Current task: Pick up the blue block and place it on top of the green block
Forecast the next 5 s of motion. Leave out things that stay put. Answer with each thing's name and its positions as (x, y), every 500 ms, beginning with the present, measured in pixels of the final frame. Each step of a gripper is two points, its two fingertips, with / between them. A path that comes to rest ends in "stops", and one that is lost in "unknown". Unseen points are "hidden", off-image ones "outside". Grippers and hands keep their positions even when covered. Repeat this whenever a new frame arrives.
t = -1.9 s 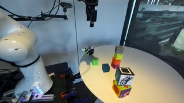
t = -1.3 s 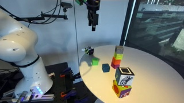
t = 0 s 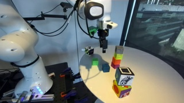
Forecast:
blue block: (106, 68) (106, 68) (106, 68) (106, 68) (106, 68) (106, 68) (106, 68) (106, 68) (106, 68) (105, 65) (104, 62)
gripper: (104, 53)/(101, 48) (104, 60)/(102, 54) (105, 66)/(102, 60) (106, 67)/(103, 61) (106, 67)/(103, 61) (107, 68)/(104, 62) (107, 69)/(104, 64) (107, 71)/(105, 66) (107, 70)/(106, 67) (107, 67)/(105, 64) (105, 63)/(103, 60)

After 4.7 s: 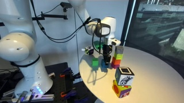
blue block: (105, 64) (103, 61) (100, 59) (98, 58) (96, 58) stops
gripper: (106, 65)/(105, 62) (104, 61)/(102, 59) (102, 60)/(100, 58) (99, 59)/(97, 57) (98, 59)/(96, 57) (97, 59)/(95, 56) (97, 59)/(95, 57) (97, 58)/(94, 55) (97, 56)/(95, 52) (98, 56)/(95, 51) (95, 53)/(92, 49)

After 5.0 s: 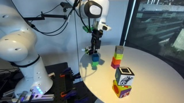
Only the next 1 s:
gripper: (95, 53)/(92, 49) (91, 48)/(89, 45) (90, 45)/(87, 41)

